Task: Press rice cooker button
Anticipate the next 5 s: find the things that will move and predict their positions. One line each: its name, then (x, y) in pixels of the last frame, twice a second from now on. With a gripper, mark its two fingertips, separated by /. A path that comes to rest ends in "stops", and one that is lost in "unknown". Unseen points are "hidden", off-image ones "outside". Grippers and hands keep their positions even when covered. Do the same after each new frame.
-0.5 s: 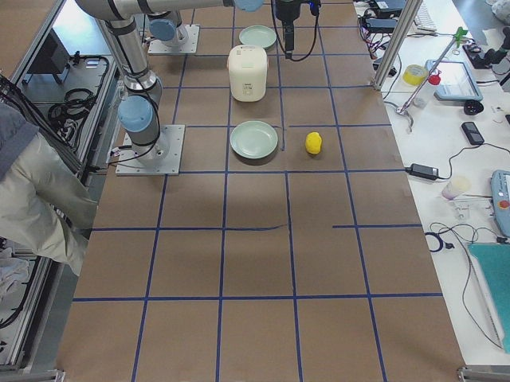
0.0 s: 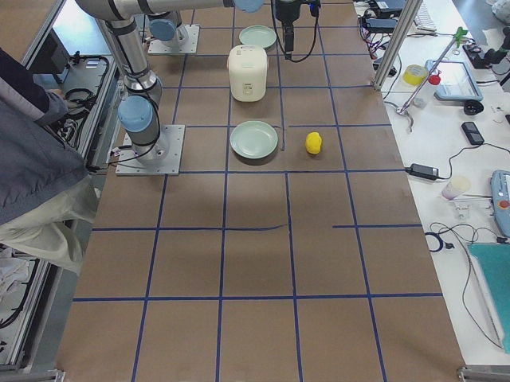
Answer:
black robot gripper: (288, 59)/(289, 58) (287, 59)/(289, 58) (287, 60)/(289, 59) (286, 59)/(287, 59) (281, 58)/(283, 57) (266, 57)/(267, 56) (256, 61)/(257, 60) (248, 64)/(250, 64) (246, 66)/(248, 65) (247, 67)/(249, 66) (259, 64)/(261, 63)

